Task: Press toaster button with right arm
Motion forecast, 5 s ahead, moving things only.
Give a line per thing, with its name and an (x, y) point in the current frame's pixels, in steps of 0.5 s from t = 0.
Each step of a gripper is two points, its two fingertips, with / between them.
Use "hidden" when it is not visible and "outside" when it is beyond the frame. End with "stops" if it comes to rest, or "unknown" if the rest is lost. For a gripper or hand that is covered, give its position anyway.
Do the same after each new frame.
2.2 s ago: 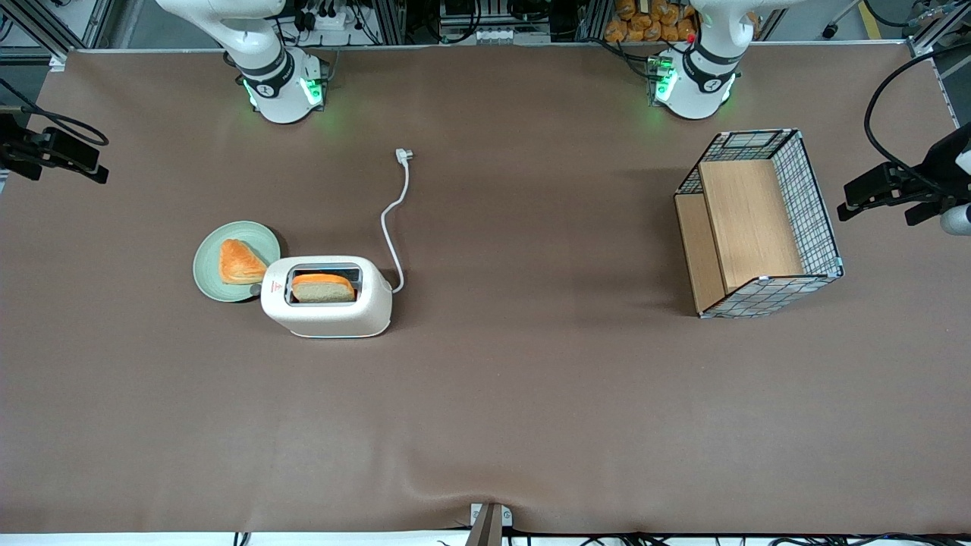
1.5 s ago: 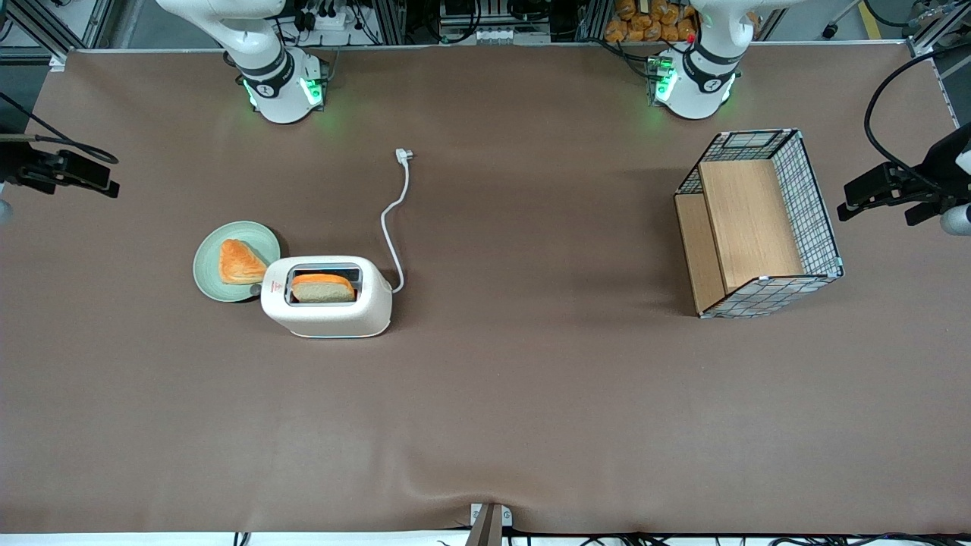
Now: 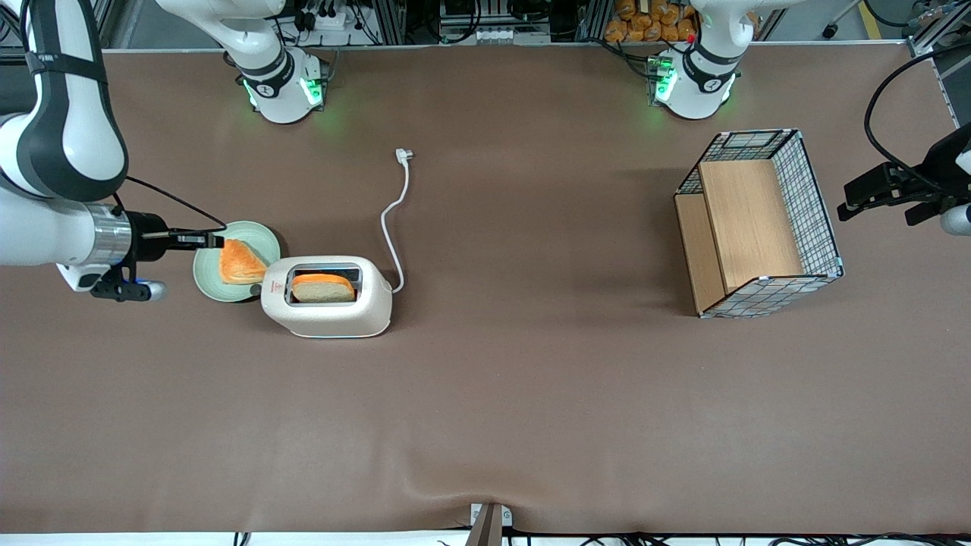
gripper: (222, 241)/(222, 241) (232, 263)/(232, 263) (248, 272)/(249, 272) (251, 281)/(252, 281) (254, 287)/(254, 287) (256, 290)/(257, 290) (259, 291)/(259, 291) (264, 294)/(264, 294) (263, 296)/(263, 296) (264, 296)/(265, 296) (254, 307)/(254, 307)

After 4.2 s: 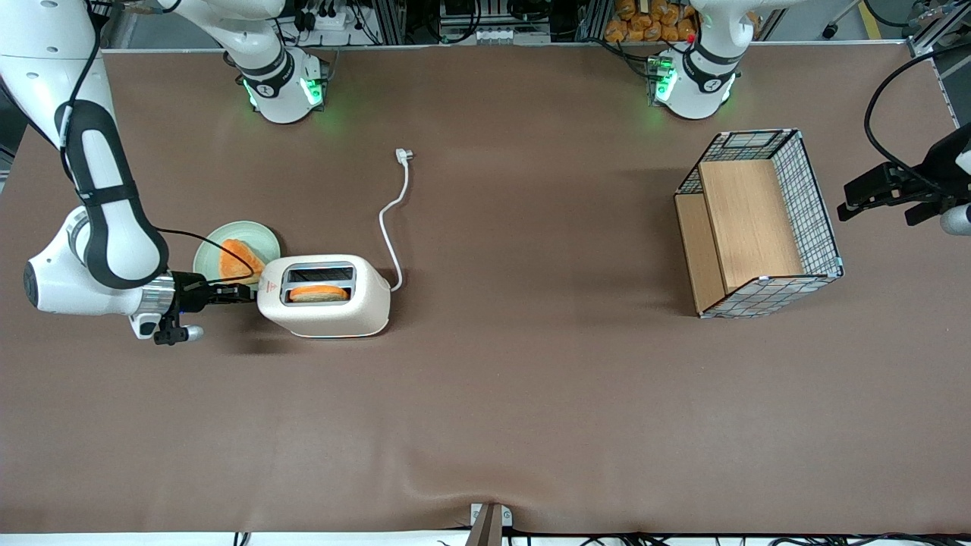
gripper: (263, 296)/(263, 296) (263, 299)/(263, 299) (243, 313)/(248, 312) (216, 326)/(244, 315) (202, 330)/(237, 317) (129, 310)/(177, 298) (82, 253)/(137, 246) (70, 219)/(126, 219) (62, 193)/(118, 198) (66, 187)/(123, 189) (57, 185)/(116, 187)

